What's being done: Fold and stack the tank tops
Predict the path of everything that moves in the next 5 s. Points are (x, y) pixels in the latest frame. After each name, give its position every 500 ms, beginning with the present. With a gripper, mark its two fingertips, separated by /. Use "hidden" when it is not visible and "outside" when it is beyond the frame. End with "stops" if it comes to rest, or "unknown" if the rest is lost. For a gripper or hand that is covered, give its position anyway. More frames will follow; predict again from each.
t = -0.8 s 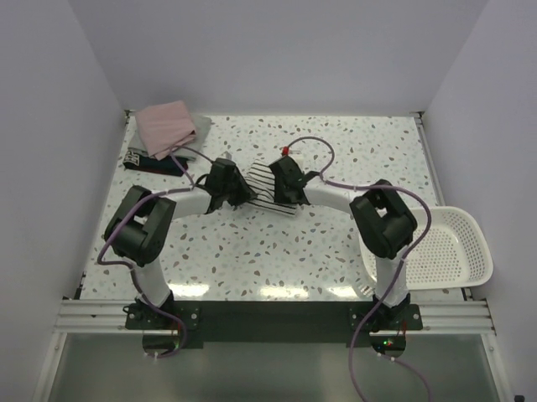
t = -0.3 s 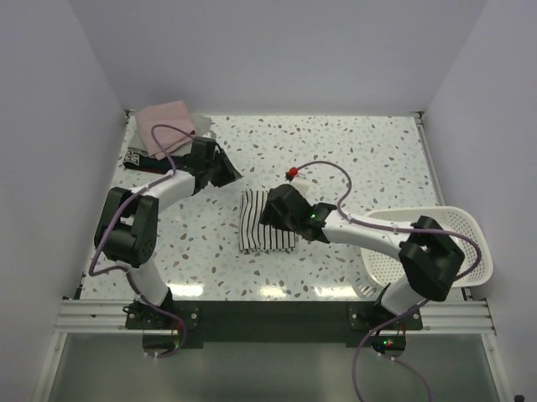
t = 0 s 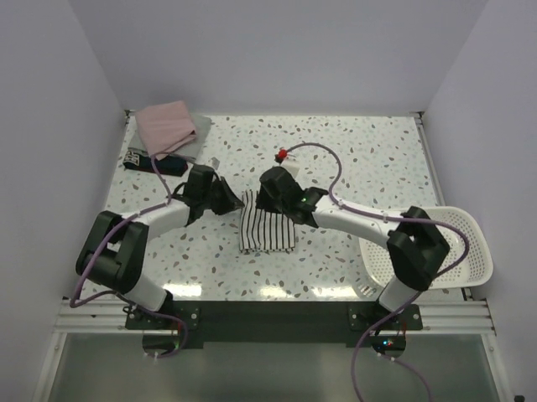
black and white striped tank top: (268, 221) (269, 222) (274, 222) (275, 223) (275, 225) (273, 225) (250, 206) (228, 173) (215, 141) (203, 124) (179, 120)
robot's left gripper: (242, 204)/(243, 204) (246, 215)/(249, 214) (233, 214)/(245, 209) (243, 222)/(255, 216) (246, 223)/(257, 218) (254, 221)/(255, 220) (228, 195)/(228, 195) (209, 145)/(210, 145) (207, 116)/(207, 116) (202, 98)/(203, 98) (137, 126)/(137, 126)
robot's right gripper: (258, 200)/(268, 202) (279, 214)/(289, 215) (282, 214)/(295, 215) (254, 226)/(264, 224) (254, 239)/(256, 239) (250, 245)/(260, 243) (256, 188)/(281, 186) (270, 177)/(295, 176) (265, 183)/(288, 181) (262, 186)/(285, 184) (262, 187)/(285, 186)

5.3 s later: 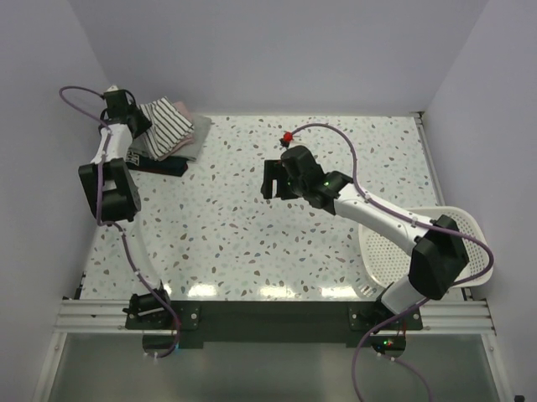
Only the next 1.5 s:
robot's left gripper: (144, 129)/(150, 124) (127, 126)/(141, 115) (181, 146)/(198, 138) (238, 222)/(256, 224)
robot's right gripper: (262, 190)/(285, 188) (264, 193)/(287, 191) (283, 191)/(309, 191) (310, 213)/(337, 215)

